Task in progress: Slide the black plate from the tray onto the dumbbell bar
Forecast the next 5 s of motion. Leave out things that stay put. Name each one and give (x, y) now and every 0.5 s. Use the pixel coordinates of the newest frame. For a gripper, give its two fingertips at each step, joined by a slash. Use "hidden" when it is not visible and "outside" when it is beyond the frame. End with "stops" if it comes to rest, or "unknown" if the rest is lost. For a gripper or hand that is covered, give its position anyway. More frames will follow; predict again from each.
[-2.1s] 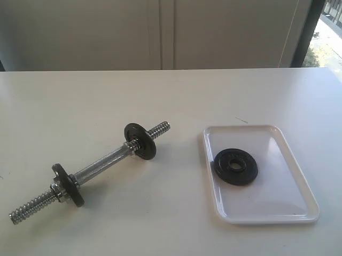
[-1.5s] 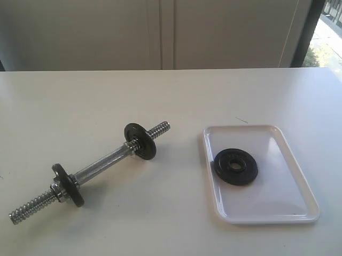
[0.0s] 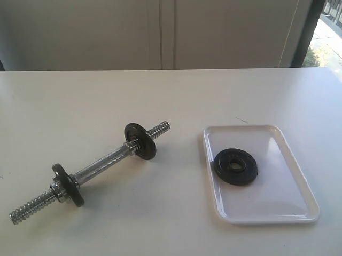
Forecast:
robot's left gripper: outside outside outside (53, 143)/(54, 144) (94, 131)/(102, 137) (96, 143)/(120, 163) (97, 152)/(119, 173) (98, 153)/(118, 172) (98, 161)/(117, 181) (100, 161)/(118, 179) (104, 166)/(114, 175)

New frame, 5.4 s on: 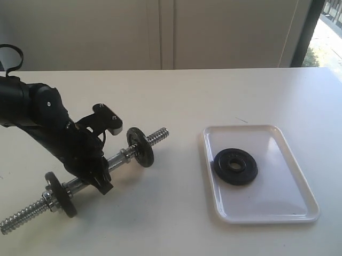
robot's left gripper: (100, 170)/(110, 180) (99, 165)/(109, 175) (100, 163)/(110, 173) stops
robot's right gripper: outside outside outside outside (319, 103)/(319, 103) (248, 134)/(248, 134) (221, 162)/(248, 141) (220, 179)/(251, 153) (220, 181)/(250, 155) (219, 183)/(250, 158) (221, 185)/(252, 164)

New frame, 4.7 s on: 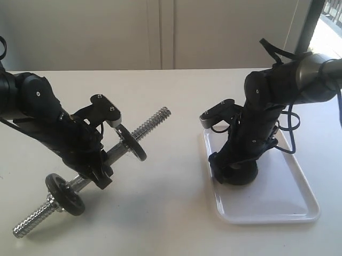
black weight plate: (236, 167) (241, 159) (247, 152) (240, 138) (229, 116) (211, 102) (193, 98) (185, 101) (186, 108) (178, 108) (173, 109)
robot's right gripper: (220, 185)/(252, 162) (223, 183)/(254, 162) (230, 164)/(265, 145) (224, 145)/(262, 128) (218, 126)/(255, 119) (193, 100)/(220, 108) (181, 83)/(201, 107) (174, 86)/(189, 113) (174, 94)/(192, 119) (166, 91)/(182, 118) (160, 95)/(176, 122)

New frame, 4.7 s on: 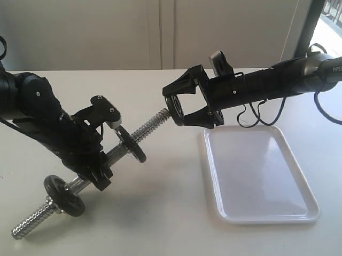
black weight plate: (174, 109) (172, 110) (174, 110) (179, 106) (180, 103) (175, 108) (172, 114) (167, 117) (155, 120) (146, 128) (140, 133)
robot's right gripper: (162, 94)/(179, 121) (158, 96)/(175, 123) (156, 97)/(173, 124) (169, 96)/(186, 125) (168, 85)/(186, 115) (156, 92)/(176, 120) (157, 100)/(177, 127) (150, 102)/(172, 130) (136, 106)/(159, 133) (126, 112)/(151, 138) (119, 120)/(144, 143)

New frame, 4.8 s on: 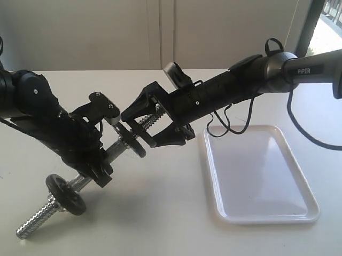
chrome dumbbell bar with plates: (94, 170) (94, 170) (94, 171) (94, 171) (91, 176) (90, 178) (91, 180) (94, 181) (95, 181) (94, 182) (93, 184)
black weight plate: (140, 132) (139, 133) (139, 134) (139, 135) (137, 143) (137, 148) (139, 152) stops
robot's left gripper: (102, 163)/(112, 173) (102, 163)/(112, 173) (102, 163)/(112, 173) (102, 163)/(112, 174) (100, 168)/(110, 178) (100, 168)/(110, 179) (103, 175)/(114, 184) (105, 175)/(115, 184) (106, 175)/(117, 184) (107, 167)/(122, 178) (106, 170)/(125, 184)
robot's right gripper: (120, 118)/(145, 142) (119, 120)/(144, 143) (117, 118)/(145, 144) (120, 121)/(148, 146) (124, 118)/(151, 143) (150, 121)/(178, 143) (180, 90)/(180, 90) outside (283, 4)/(284, 4) (301, 26)/(301, 26) (300, 24)/(300, 25)

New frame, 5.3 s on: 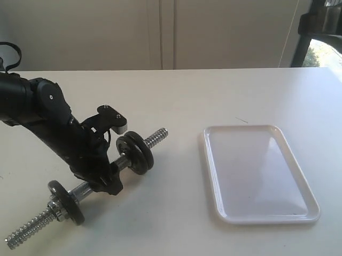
chrome dumbbell bar with plates: (92, 183) (93, 184) (96, 185) (107, 188) (122, 183) (138, 175) (151, 172) (183, 172) (192, 172) (189, 171) (184, 171)
black weight plate: (139, 151) (140, 151) (142, 150) (147, 147) (157, 140) (161, 131) (164, 128) (186, 128) (194, 129) (191, 129) (187, 128)
robot's left gripper: (103, 175)/(121, 191) (105, 179)/(116, 189) (108, 179)/(120, 185) (117, 180)/(131, 183) (133, 171)/(147, 172) (143, 158)/(158, 156) (146, 154)/(161, 149) (154, 144)/(156, 144) (166, 129)/(168, 129) (107, 120)/(109, 121) (2, 99)/(4, 99)
robot's right gripper: (300, 24)/(300, 24) (299, 24)/(299, 24) (298, 22)/(298, 22) (298, 22)/(298, 22) (298, 23)/(298, 23) (298, 23)/(298, 23) (298, 23)/(298, 23) (298, 22)/(298, 22) (330, 38)/(330, 38) outside outside

